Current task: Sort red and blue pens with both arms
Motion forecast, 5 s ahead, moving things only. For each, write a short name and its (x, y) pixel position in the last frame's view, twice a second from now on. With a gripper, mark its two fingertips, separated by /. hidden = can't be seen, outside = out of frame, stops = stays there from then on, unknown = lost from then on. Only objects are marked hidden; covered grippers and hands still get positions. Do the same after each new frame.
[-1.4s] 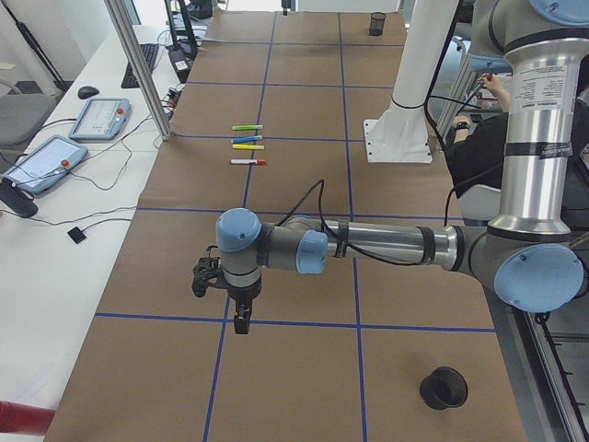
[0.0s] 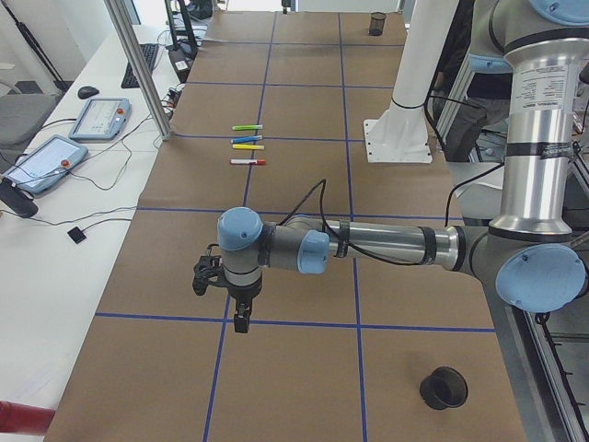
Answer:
robot's left gripper: (244, 329)/(250, 296) (244, 328)/(249, 296) (240, 321)/(247, 289) (207, 266)/(221, 240) (214, 196)/(230, 179) (221, 168)/(234, 153) (230, 156)/(237, 142) (248, 159)/(252, 145) (250, 166)/(255, 151) (253, 166)/(256, 155) (255, 166)/(257, 157)
robot's right gripper: (287, 18)/(291, 12) (287, 18)/(291, 12) (286, 17)/(289, 11) (276, 21)/(278, 14) (268, 30)/(269, 23) (267, 39)/(267, 32) (263, 49)/(264, 42) (260, 56)/(261, 49) (258, 60)/(259, 53) stops

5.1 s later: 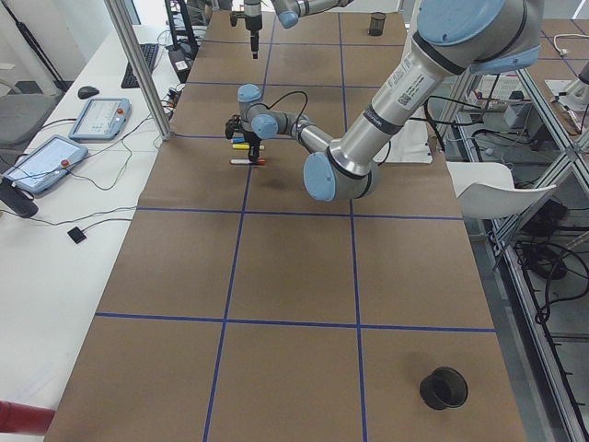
white marker with red cap: (248, 162) (241, 156) (235, 150) (223, 152) (212, 155) (208, 162) (204, 169) stops
robot's left gripper: (255, 166)/(257, 158) (256, 165)/(256, 162) (245, 155)/(246, 152) (230, 151)/(231, 148) (220, 164)/(220, 160) (216, 173)/(216, 169) stops
robot's right gripper: (257, 61)/(258, 54) (257, 61)/(258, 53) (255, 63)/(256, 56) (254, 85)/(255, 77) (249, 114)/(248, 103) (251, 133)/(250, 121) (255, 139)/(254, 129) (257, 141)/(256, 132) (259, 141)/(258, 137) stops

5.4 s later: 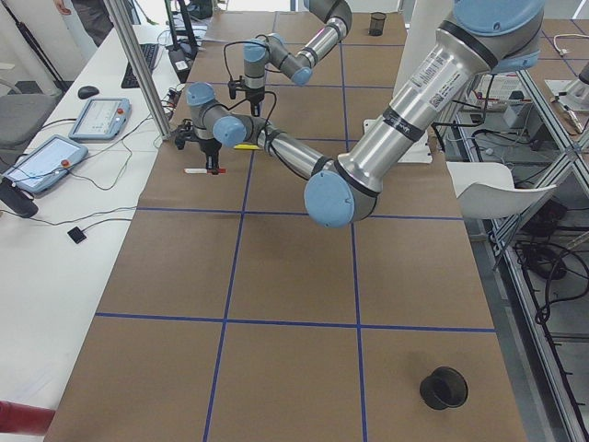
white marker with red cap: (204, 170) (200, 182) (195, 215) (192, 259) (222, 307) (288, 359) hidden hidden hidden hidden hidden
blue marker: hidden (245, 77) (253, 59) (265, 30) (283, 12) (307, 4) (316, 3) (323, 3) (329, 3) stops
robot's left gripper: (215, 175)/(216, 171) (212, 186)/(212, 183) (196, 206)/(199, 202) (191, 249)/(194, 246) (231, 323)/(232, 317) (302, 360)/(300, 353) (383, 374)/(378, 368) (442, 363)/(436, 358) (465, 352)/(458, 347) (475, 355)/(469, 350) (473, 362)/(467, 357)
robot's right gripper: (255, 126)/(255, 124) (259, 89)/(258, 87) (257, 50)/(256, 47) (269, 21)/(268, 19) (297, 14)/(297, 12) (316, 7)/(317, 5) (328, 1)/(329, 0) (335, 3)/(336, 3) stops

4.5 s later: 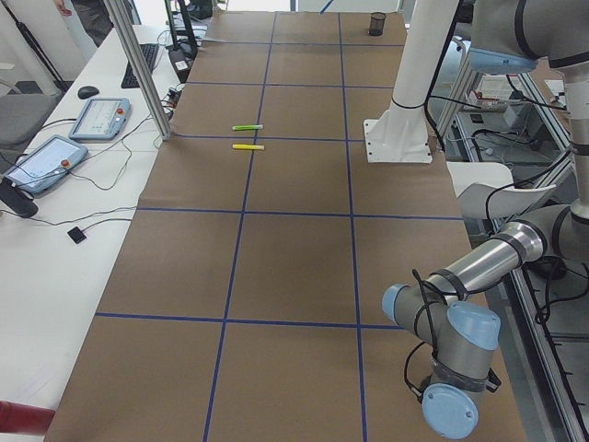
blue marker: (329, 3) (329, 3) (329, 3) (331, 3) (337, 2) (351, 2) (360, 1) (370, 0) (380, 5) (379, 12) (378, 19)
robot's left gripper: (475, 355)/(469, 350) (474, 361)/(468, 356) (473, 373)/(458, 361) (465, 386)/(431, 358) (395, 389)/(367, 353) (325, 373)/(308, 331) (278, 348)/(273, 306) (260, 328)/(260, 289) (257, 325)/(258, 286) stops
robot's right gripper: (336, 4)/(338, 3) (336, 4)/(337, 3) (336, 4)/(338, 3) (337, 4)/(339, 3) (344, 3)/(346, 1) (360, 1)/outside outside outside outside outside (390, 5)/(392, 4)

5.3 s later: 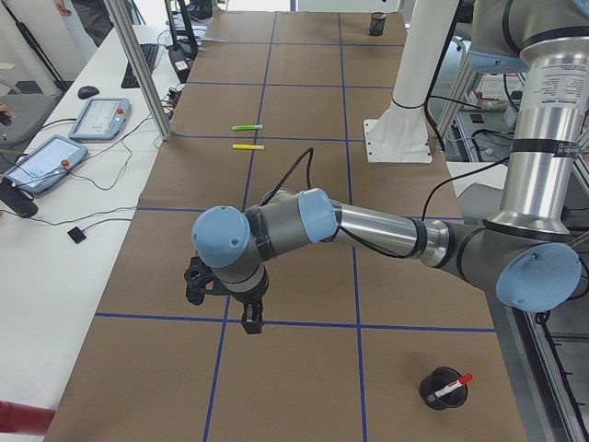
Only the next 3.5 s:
robot's left gripper: (259, 323)/(260, 283) (253, 318)/(255, 279) (242, 294)/(251, 259) (229, 268)/(237, 238) (217, 286)/(226, 257) (224, 313)/(231, 282) (230, 303)/(237, 272) (237, 309)/(245, 277)
robot's right gripper: (388, 7)/(391, 4) outside outside (292, 5)/outside (273, 10)/(275, 3) (279, 14)/(281, 7) (285, 17)/(288, 11) (285, 17)/(289, 11)

